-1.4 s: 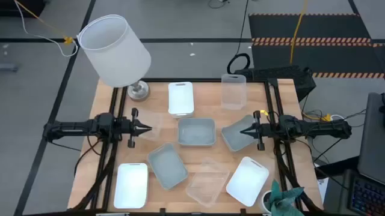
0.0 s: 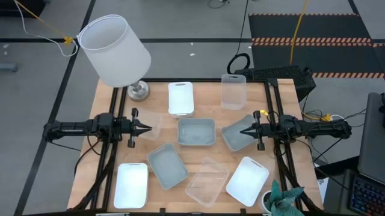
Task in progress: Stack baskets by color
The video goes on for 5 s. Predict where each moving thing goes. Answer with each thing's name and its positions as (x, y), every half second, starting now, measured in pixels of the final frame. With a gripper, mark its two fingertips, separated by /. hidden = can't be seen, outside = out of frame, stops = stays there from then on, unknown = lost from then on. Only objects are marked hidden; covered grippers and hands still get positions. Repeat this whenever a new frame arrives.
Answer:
robot's left gripper: (152, 129)/(151, 130) (152, 129)/(151, 130) (151, 128)/(151, 129) (151, 128)/(151, 128) (147, 124)/(147, 124) (145, 118)/(145, 118) (141, 109)/(141, 109) (141, 108)/(141, 108) (147, 109)/(147, 110) (154, 111)/(154, 111) (162, 114)/(162, 114)
robot's right gripper: (240, 133)/(240, 133) (240, 132)/(240, 132) (240, 132)/(240, 132) (240, 132)/(240, 132) (240, 132)/(240, 132) (240, 132)/(240, 132) (240, 131)/(240, 131) (244, 128)/(244, 128) (248, 114)/(248, 114) (247, 109)/(247, 109) (236, 117)/(236, 117)

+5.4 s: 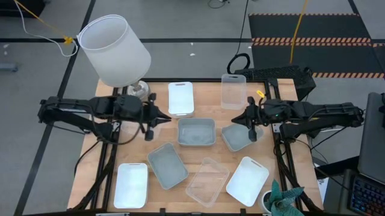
robot's left gripper: (172, 120)/(172, 121) (181, 129)/(181, 131) (179, 132)/(179, 134) (170, 141)/(169, 146) (161, 143)/(161, 149) (157, 147)/(158, 153) (153, 150)/(156, 155) (152, 146)/(155, 154) (153, 147)/(157, 155) (156, 149)/(156, 150) (156, 143)/(156, 143)

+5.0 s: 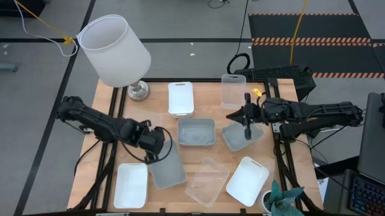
gray plastic basket: (166, 164) (170, 155) (174, 151) (174, 153) (174, 155) (177, 152) (181, 149) (186, 143) (198, 128) (202, 118) (200, 122)
robot's left gripper: (156, 143)/(156, 143) (166, 133)/(166, 133) (172, 129)/(172, 129) (174, 130)/(174, 131) (174, 131)/(174, 131) (175, 131)/(175, 131) (184, 130)/(183, 134) (189, 126)/(189, 142) (153, 108)/(160, 119) (149, 106)/(155, 114) (156, 113)/(159, 119)
robot's right gripper: (225, 117)/(225, 117) (210, 139)/(210, 135) (199, 167)/(197, 161) (189, 163)/(186, 160) (188, 160)/(185, 156) (187, 158)/(185, 156) (186, 157)/(186, 157) (187, 158)/(187, 158) (195, 143)/(195, 143) (197, 131)/(197, 131) (197, 135)/(197, 135)

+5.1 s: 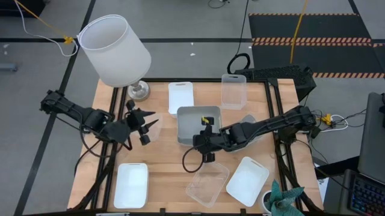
gray plastic basket: (199, 123) (198, 124) (198, 126) (198, 125) (198, 126) (197, 130) stops
robot's left gripper: (156, 114)/(159, 120) (158, 115)/(160, 122) (158, 115)/(160, 122) (158, 115)/(160, 122) (158, 115)/(160, 122) (158, 115)/(160, 122) (158, 115)/(160, 122) (158, 116)/(160, 122) (158, 116)/(160, 122) (158, 116)/(160, 122) (170, 129)/(171, 136)
robot's right gripper: (196, 137)/(196, 137) (195, 137)/(195, 137) (195, 139)/(195, 139) (195, 139)/(195, 139) (194, 139)/(194, 139) (194, 139)/(194, 136) (202, 141)/(202, 136) (218, 135)/(218, 135) (217, 133)/(217, 133) (218, 133)/(218, 133) (226, 138)/(226, 138)

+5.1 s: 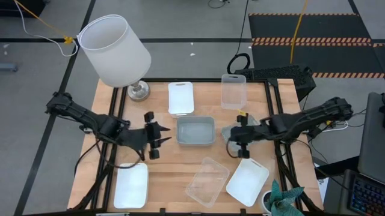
clear plastic basket: (142, 124) (142, 124) (142, 124) (142, 124) (142, 124) (143, 124) (144, 124) (150, 118) (159, 116) (165, 114) (171, 113)
robot's left gripper: (171, 130)/(172, 137) (159, 129)/(161, 135) (154, 127)/(160, 132) (153, 131)/(159, 135) (154, 137)/(156, 139) (150, 141)/(150, 141) (151, 143)/(151, 143) (150, 140)/(150, 141) (152, 137)/(152, 138) (157, 136)/(157, 137) (163, 136)/(162, 136)
robot's right gripper: (229, 139)/(229, 139) (232, 139)/(232, 139) (230, 139)/(230, 139) (229, 139)/(229, 139) (229, 139)/(229, 139) (224, 140)/(224, 140) (222, 141)/(222, 141) (220, 141)/(220, 141) (205, 141)/(205, 138) (183, 136)/(183, 129) (180, 133)/(180, 127)

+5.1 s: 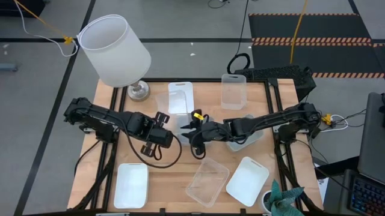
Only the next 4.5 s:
clear plastic basket: (172, 113) (172, 114) (175, 113) (188, 106) (207, 92) (225, 71) (234, 70) (235, 80) (235, 81) (235, 83)
robot's left gripper: (163, 135)/(163, 135) (165, 137)/(165, 137) (172, 138)/(172, 139) (181, 129)/(181, 142) (173, 146)/(175, 157) (178, 150)/(180, 159) stops
robot's right gripper: (182, 132)/(181, 127) (185, 132)/(185, 130) (188, 130)/(188, 130) (198, 128)/(198, 128) (219, 112)/(219, 112) (233, 93)/(233, 93) (240, 89)/(240, 89) (243, 95)/(243, 95) (242, 96)/(242, 96) (242, 98)/(242, 98)

